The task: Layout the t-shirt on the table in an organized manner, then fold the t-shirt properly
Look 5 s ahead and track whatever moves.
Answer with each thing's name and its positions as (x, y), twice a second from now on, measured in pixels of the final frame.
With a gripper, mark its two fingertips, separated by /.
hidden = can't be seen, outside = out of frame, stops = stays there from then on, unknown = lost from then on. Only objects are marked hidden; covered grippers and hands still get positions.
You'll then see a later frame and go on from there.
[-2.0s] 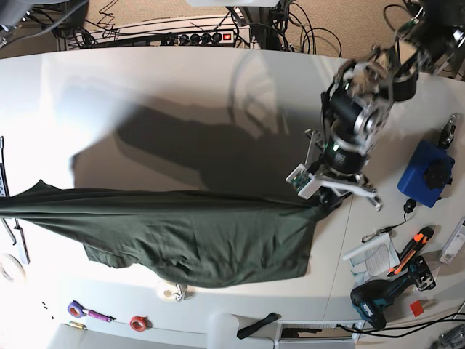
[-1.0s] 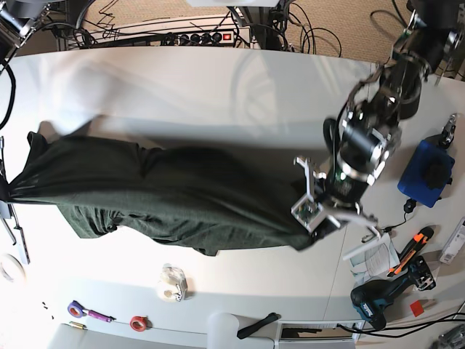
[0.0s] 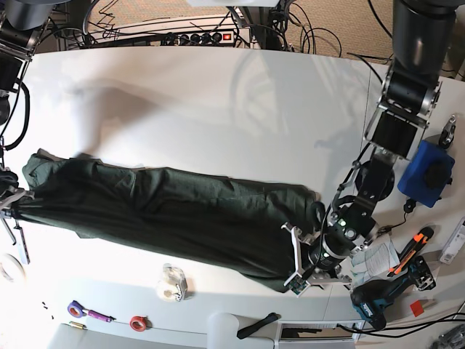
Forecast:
robot's left gripper: (292, 283)/(291, 281) (295, 251)/(280, 232) (296, 200)/(285, 183) (288, 204)/(277, 189) (282, 204)/(272, 189) (281, 199)/(281, 198) (286, 234)/(286, 233) (293, 263)/(292, 262) (291, 204)/(278, 184) (287, 208)/(276, 191) (275, 211)/(268, 201)
robot's right gripper: (4, 216)/(3, 216) (18, 213)/(17, 213) (18, 211)/(17, 211) (18, 211)/(17, 211) (18, 210)/(17, 210) (18, 209)/(17, 209) (18, 211)/(16, 211) (3, 261)/(1, 261) (19, 253)/(18, 253) (23, 253)/(22, 253) (23, 253)/(22, 253)

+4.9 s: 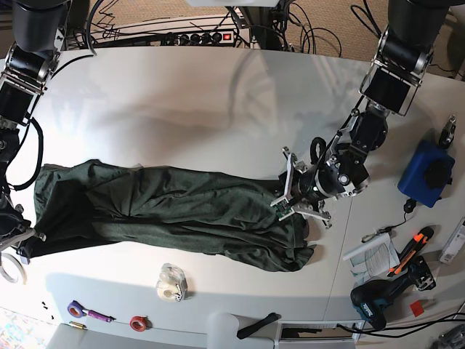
dark green t-shirt: (167, 214) (152, 227) (158, 252) (172, 270) (178, 268) (181, 259) (201, 225) (204, 217) (197, 222) (201, 221) (202, 220)
robot's left gripper: (279, 215)/(269, 200) (286, 219)/(285, 218) (309, 320)/(308, 319) outside (398, 345)/(397, 344) (396, 332)/(396, 331) (361, 203)/(360, 203) (262, 132)/(262, 131) (272, 214)/(271, 213) (271, 209)/(270, 208) (271, 208)/(270, 207)
robot's right gripper: (23, 253)/(22, 253) (22, 253)/(21, 252) outside outside outside outside (35, 211)/(34, 211) (35, 174)/(34, 173) (26, 252)/(25, 251) (63, 246)/(62, 246) (55, 286)/(54, 286)

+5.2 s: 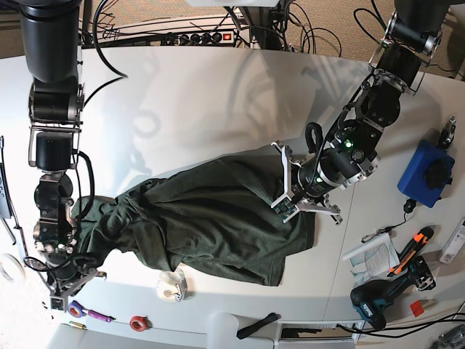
dark green t-shirt: (202, 220) (202, 221) (201, 221) (200, 221) (199, 221) (199, 221) (199, 221) (196, 224) (190, 229) (185, 237) (185, 258)
robot's left gripper: (271, 208)/(270, 207) (271, 208)/(270, 207) (270, 207)/(269, 206) (269, 207)/(269, 206) (269, 207)/(269, 206) (269, 207)/(268, 206) (270, 207)/(269, 206) (270, 207)/(269, 206) (274, 211)/(273, 210) (299, 258)/(298, 257) (315, 324)/(314, 323)
robot's right gripper: (61, 290)/(59, 289) (74, 269)/(61, 269) (66, 258)/(53, 256) (87, 245)/(74, 244) (93, 239)/(80, 238) (99, 241)/(87, 240) (93, 242)/(80, 240) (73, 239)/(72, 238) (27, 263)/(26, 263) (39, 253)/(37, 253) (26, 285)/(24, 285)

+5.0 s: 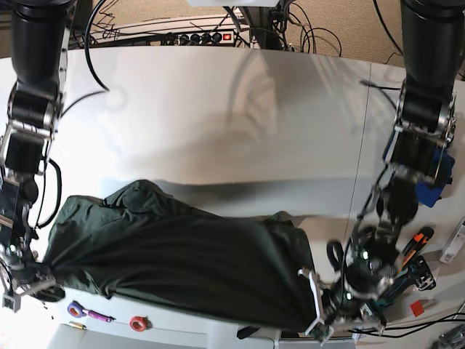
dark green t-shirt: (185, 258) (184, 267) (182, 276) (181, 278) (179, 274) (178, 270) (163, 244) (178, 213) (182, 184) (182, 171) (181, 166)
clear tape dispenser: hidden hidden hidden hidden hidden hidden (164, 285) (161, 285) (160, 282) (159, 279) (158, 276)
robot's left gripper: (315, 324)/(314, 323) (324, 301)/(323, 301) (329, 333)/(328, 332) outside outside (342, 337)/(341, 336) (342, 293)/(341, 293) (322, 186)/(321, 185) (312, 96)/(312, 95) (322, 87)/(321, 86) (324, 84)/(323, 83)
robot's right gripper: (26, 285)/(24, 285) (69, 283)/(68, 283) (64, 304)/(63, 304) outside outside (18, 342)/(16, 342) (26, 269)/(24, 269) (37, 197)/(36, 197) (39, 142)/(38, 142) (23, 114)/(22, 114) (22, 99)/(20, 100)

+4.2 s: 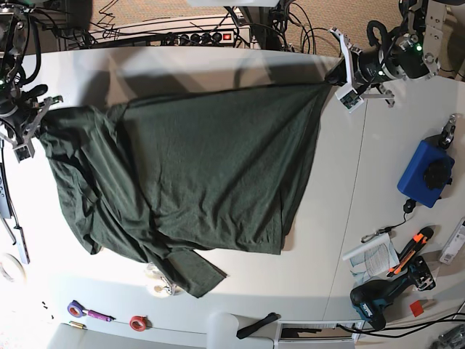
dark green t-shirt: (183, 174) (182, 169) (181, 164) (180, 160) (180, 160) (180, 160) (180, 159) (180, 158) (181, 156) stops
robot's left gripper: (317, 85)/(316, 84) (323, 85)/(322, 84) (330, 89)/(318, 77) (320, 104)/(307, 89) (322, 129)/(308, 114) (323, 129)/(309, 115) (323, 129)/(309, 115) (326, 133)/(311, 119) (319, 133)/(304, 120) stops
robot's right gripper: (27, 136)/(26, 136) (20, 100)/(19, 100) (27, 99)/(15, 101) (4, 182)/outside (104, 245)/(91, 245) (145, 264)/(132, 264) (138, 250)/(134, 250) (116, 273)/(116, 273) (147, 207)/(146, 208) (176, 168)/(175, 169) (213, 131)/(212, 132)

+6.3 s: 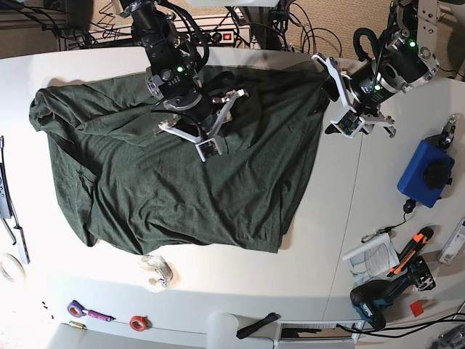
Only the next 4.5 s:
robot's left gripper: (318, 134)/(303, 121) (318, 134)/(303, 121) (318, 134)/(303, 121) (318, 134)/(303, 121) (346, 163)/(328, 153) (373, 191)/(354, 184) (373, 191)/(354, 184) (361, 187)/(343, 178) (312, 172)/(296, 158) (302, 181)/(286, 167)
robot's right gripper: (211, 125)/(198, 130) (199, 123)/(186, 127) (197, 140)/(195, 141) (270, 99)/(269, 100) (281, 107)/(280, 108) (286, 96)/(285, 97) (308, 75)/(301, 87) (227, 150)/(214, 158) (106, 151)/(92, 151) (76, 117)/(63, 117)

